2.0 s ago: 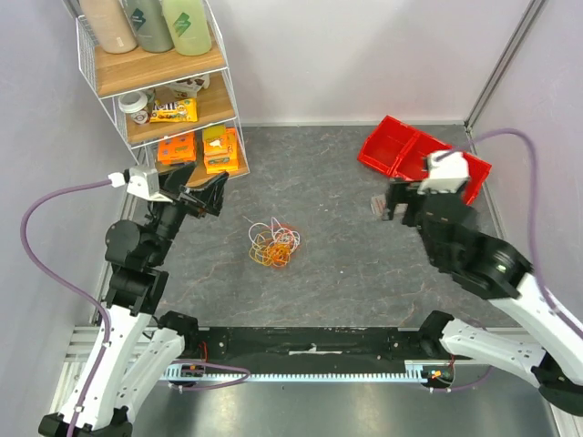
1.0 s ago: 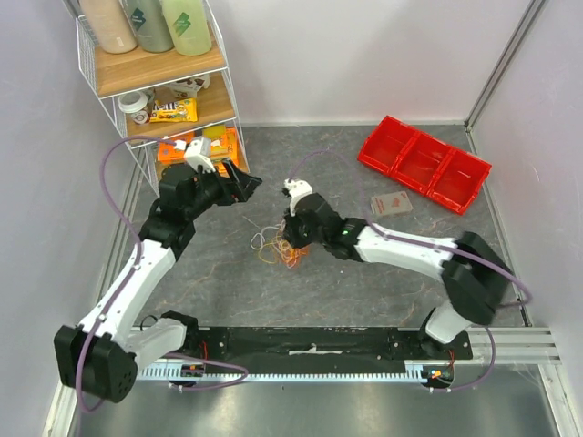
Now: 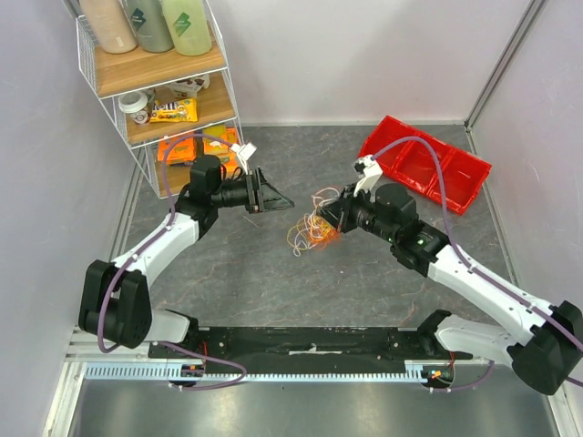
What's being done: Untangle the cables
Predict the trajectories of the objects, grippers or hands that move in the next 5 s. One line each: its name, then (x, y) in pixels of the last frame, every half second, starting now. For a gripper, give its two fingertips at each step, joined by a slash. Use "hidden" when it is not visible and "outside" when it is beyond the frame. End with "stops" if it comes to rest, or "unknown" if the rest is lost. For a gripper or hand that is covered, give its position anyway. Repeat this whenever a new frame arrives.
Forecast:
white cable: (314, 218) (310, 240) (308, 249) (309, 250) (320, 241) (349, 212) (375, 187) (368, 197) (348, 187) (375, 193) (407, 201)
white cable: (312, 224) (308, 243) (306, 250) (306, 251) (308, 250) (313, 245) (317, 240) (315, 242) (317, 243) (306, 235) (294, 227)
white cable: (314, 225) (310, 245) (308, 253) (308, 254) (309, 253) (313, 247) (317, 242) (313, 244) (313, 245) (313, 242) (312, 240)
yellow cable: (312, 232) (301, 255) (297, 264) (297, 264) (298, 263) (303, 260) (307, 256) stops
orange cable: (321, 235) (306, 257) (300, 267) (300, 267) (301, 265) (306, 260) (311, 256) (311, 254) (308, 256) (309, 254) (311, 251)
robot's left gripper: (287, 205)/(293, 204) (279, 194)/(288, 195) (302, 230)/(314, 230) (306, 236)/(314, 237) (322, 258)/(322, 258) (314, 254)/(314, 254) (309, 247)/(309, 247) (320, 229)/(329, 247) (330, 238)/(340, 252) (338, 248)/(339, 250) (313, 226)/(313, 226)
robot's right gripper: (318, 211)/(318, 211) (296, 244)/(317, 237) (328, 250)/(341, 249) (325, 248)/(325, 248) (330, 216)/(330, 216) (393, 137)/(393, 137) (423, 126)/(423, 126) (379, 140)/(379, 140) (368, 128)/(368, 128) (367, 131)/(367, 131) (452, 126)/(452, 126)

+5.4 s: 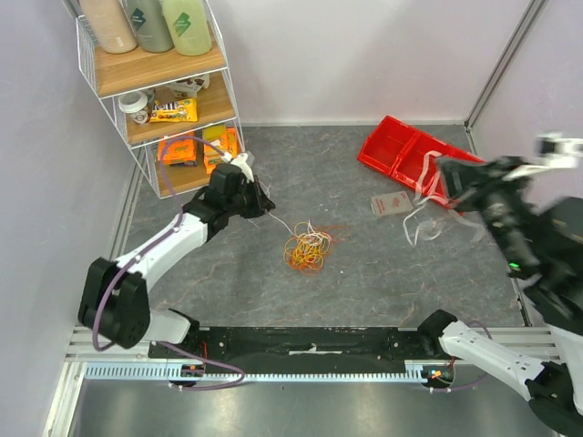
white cable: (430, 207) (409, 215) (414, 210) (438, 195) (461, 181) (456, 170) (453, 178) (452, 187) stops
white cable: (285, 221) (284, 216) (284, 213) (286, 212) (288, 211) stops
robot's left gripper: (274, 206)/(274, 206) (269, 198)/(269, 198) (281, 202)/(281, 202) (287, 204)/(287, 204) (288, 203)/(288, 203) (289, 205)/(289, 205) (290, 204)/(290, 204) (290, 203)/(290, 203) (290, 203)/(290, 203) (293, 208)/(293, 208) (299, 210)/(299, 210)
robot's right gripper: (437, 155)/(437, 155) (404, 195)/(404, 195) (462, 133)/(462, 133) (501, 124)/(501, 124) (492, 117)/(492, 117) (491, 111)/(491, 111) (479, 162)/(479, 162) (461, 175)/(461, 175) (451, 165)/(475, 179) (347, 235)/(371, 231) (292, 246)/(309, 230)

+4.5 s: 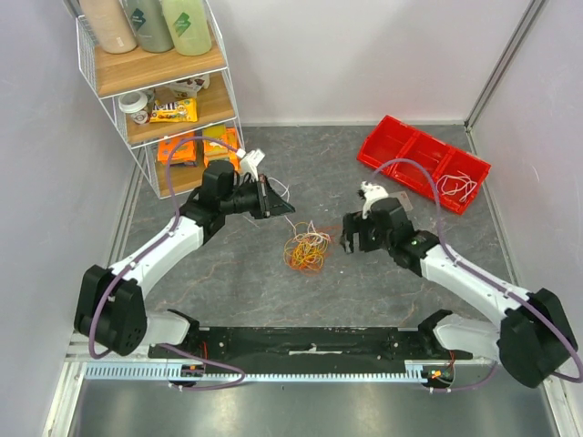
white cable: (291, 213) (292, 211) (292, 206) (290, 201) (290, 182) (285, 173) (294, 164) (318, 147) (324, 136) (359, 131) (374, 159)
white cable: (312, 238) (310, 239) (308, 239) (303, 236) (298, 231) (294, 221) (291, 217) (289, 220) stops
yellow cable: (306, 251) (304, 252) (304, 255) (304, 255) (292, 249) (289, 240) (289, 235) (286, 234) (284, 238) (285, 236) (281, 233)
orange cable: (312, 249) (309, 252) (308, 255) (307, 256) (294, 250) (291, 241) (293, 235) (290, 233) stops
robot's left gripper: (294, 209)/(294, 209) (299, 210)/(299, 210) (299, 206)/(299, 206) (293, 200)/(295, 201) (261, 184)/(276, 189) (298, 219)/(308, 225) (278, 232)/(286, 233) (266, 225)/(285, 233) (294, 212)/(307, 217) (274, 227)/(284, 228) (269, 184)/(288, 189)
robot's right gripper: (341, 240)/(365, 234) (289, 246)/(306, 230) (291, 226)/(295, 222) (297, 212)/(297, 212) (300, 165)/(300, 165) (280, 168)/(280, 168) (302, 140)/(302, 140) (327, 137)/(327, 137) (326, 122)/(326, 122) (405, 107)/(405, 107) (383, 131)/(383, 131)

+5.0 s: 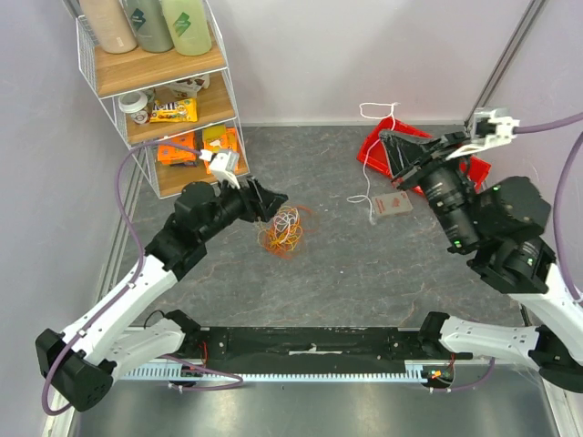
white cable: (372, 159) (393, 153) (415, 153) (427, 151) (439, 136) (424, 159) (418, 169) (420, 167) (425, 162) stops
robot's left gripper: (268, 192)/(286, 196) (281, 156)/(301, 163) (272, 167)/(292, 177) (269, 166)/(289, 175) (266, 165)/(284, 171) (267, 164)/(285, 170) (267, 164)/(285, 170) (267, 165)/(284, 170) (269, 166)/(286, 171) (274, 169)/(289, 174) (275, 169)/(289, 173)
robot's right gripper: (383, 128)/(383, 128) (410, 118)/(410, 118) (461, 96)/(461, 96) (463, 79)/(463, 79) (456, 85)/(456, 85) (434, 142)/(434, 142) (426, 152)/(426, 152) (422, 148)/(433, 152) (441, 141)/(458, 152) (450, 138)/(464, 147) (451, 140)/(459, 145)

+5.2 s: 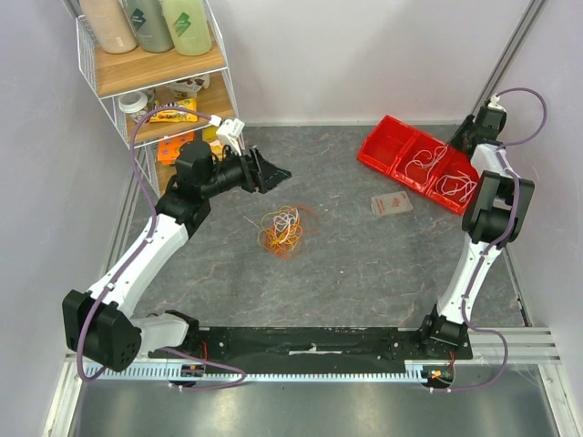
white cable: (426, 161) (427, 161) (423, 163) (420, 161) (415, 167) (415, 168) (415, 170) (418, 163) hidden (469, 147) (456, 175)
robot's right gripper: (451, 141)/(456, 144) (453, 138)/(453, 138) (441, 140)/(441, 140) (444, 122)/(444, 122) (427, 154)/(429, 155) (415, 156)/(429, 161) (409, 170)/(418, 171) (417, 159)/(417, 159) (461, 104)/(461, 104) (476, 135)/(476, 135) (459, 157)/(459, 157)

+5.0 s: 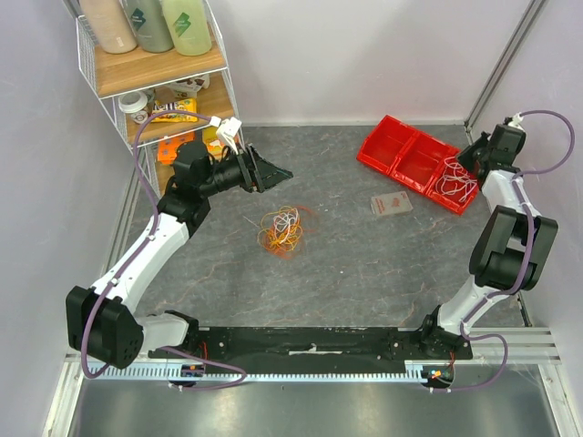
white cable: (285, 222) (285, 222) (285, 222) (285, 222) (285, 222) (283, 222) (293, 224) (324, 181) (400, 196) (406, 222) (415, 217)
yellow cable: (281, 233) (281, 233) (281, 233) (281, 233) (280, 234) (279, 237) (289, 235) (275, 235) (254, 235) (234, 239) (226, 242)
orange cable: (286, 233) (286, 233) (286, 233) (286, 233) (286, 234) (284, 236) (291, 235) (285, 232) (264, 231) (242, 237) (231, 239)
robot's left gripper: (280, 171)/(291, 173) (280, 170)/(291, 172) (279, 170)/(290, 172) (277, 169)/(288, 170) (263, 182)/(273, 180) (266, 226)/(276, 221) (281, 243)/(292, 240) (267, 243)/(267, 243) (244, 242)/(244, 242) (215, 238)/(215, 238) (203, 238)/(203, 238)
robot's right gripper: (459, 157)/(459, 157) (457, 181)/(457, 181) (451, 152)/(466, 161) (366, 181)/(384, 184) (288, 229)/(300, 225) (285, 225)/(285, 225) (293, 217)/(293, 217) (371, 126)/(371, 126) (498, 147)/(498, 147) (536, 170)/(536, 170) (581, 171)/(581, 171)

